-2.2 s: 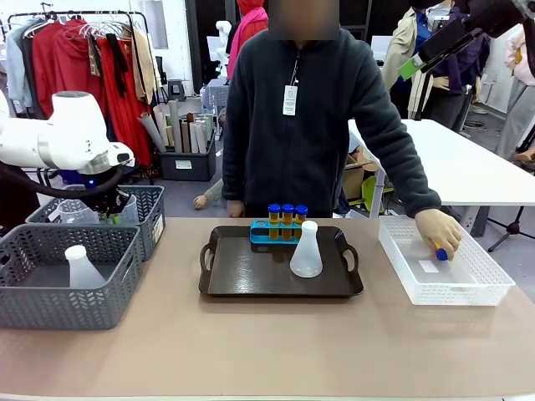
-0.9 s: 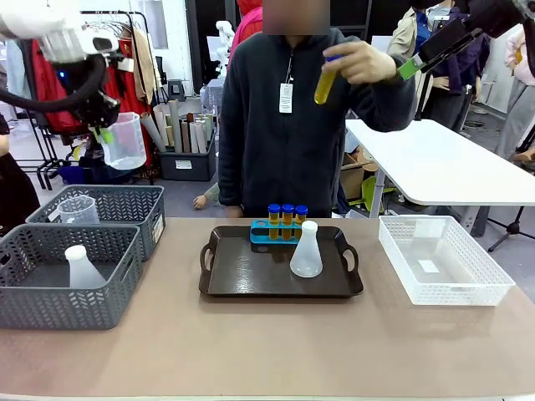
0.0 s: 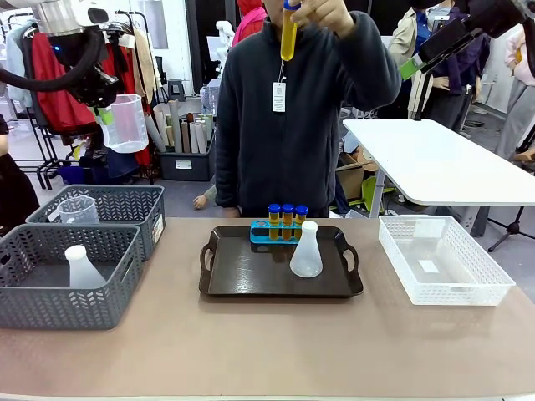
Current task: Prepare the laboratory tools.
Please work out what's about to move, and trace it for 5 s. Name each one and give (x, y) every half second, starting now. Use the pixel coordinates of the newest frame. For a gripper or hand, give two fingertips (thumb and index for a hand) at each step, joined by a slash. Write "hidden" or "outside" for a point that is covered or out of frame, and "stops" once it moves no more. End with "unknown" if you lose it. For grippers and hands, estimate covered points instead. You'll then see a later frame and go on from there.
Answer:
clear plastic measuring cup: (124, 123) (130, 115) (168, 97) (206, 116) (231, 146) (237, 160) (229, 157) (213, 155) (202, 153) (202, 153) (209, 162)
blue-capped test tube of yellow liquid: (289, 29) (288, 3) hidden hidden hidden (269, 99) (262, 159) (261, 198) (260, 219) stops
hand on the right: (289, 3)/(293, 18) outside outside outside outside (268, 75)/(270, 86) (263, 140)/(263, 147) (261, 180)/(260, 187) (259, 200)/(260, 205) (277, 197)/(286, 201) (308, 188)/(320, 193)
hand on the left: (237, 223)/(232, 230) (237, 224)/(232, 231) (236, 224)/(231, 231) (236, 224)/(231, 231) (236, 224)/(231, 230) (236, 223)/(231, 230) (234, 223)/(229, 229) (229, 223)/(224, 229) (224, 223)/(219, 230) (221, 225)/(216, 232) (219, 226)/(214, 233)
robot's left gripper: (108, 123)/(103, 122) (116, 114)/(111, 113) (147, 91)/(143, 89) (188, 117)/(185, 115) (213, 148)/(210, 146) (217, 161)/(214, 159) (215, 161)/(212, 159) (184, 150)/(181, 148) stops

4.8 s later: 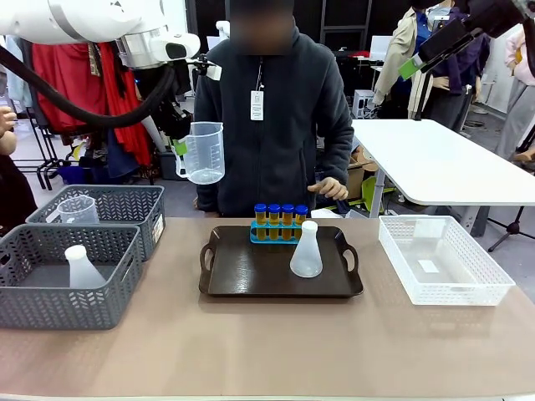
clear plastic measuring cup: (202, 153) (220, 175) (238, 198) (252, 217) (255, 226) (255, 231) (255, 241) (254, 246) stops
hand on the left: (219, 226)/(214, 233) outside outside outside outside outside outside outside outside (249, 223)/(243, 230) (249, 223)/(243, 230)
robot's left gripper: (182, 153)/(179, 151) (193, 162)/(190, 160) (222, 200)/(219, 197) (234, 220)/(232, 217) (237, 227)/(234, 224) (236, 232)/(234, 229) (237, 243)/(235, 240) (236, 247)/(235, 244) (236, 248)/(233, 242) (234, 242)/(226, 226) (233, 239)/(224, 220)

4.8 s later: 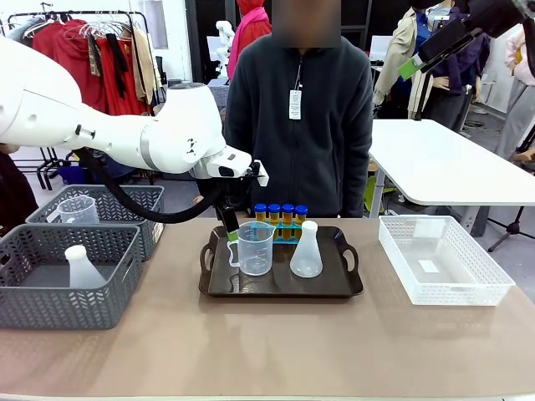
robot's left gripper: (233, 239)/(224, 220) (234, 239)/(225, 220) (234, 240)/(225, 220) (227, 223)/(215, 207) (211, 175)/(201, 163) (196, 127)/(188, 117) (179, 99)/(173, 88) (174, 92)/(168, 82) stops

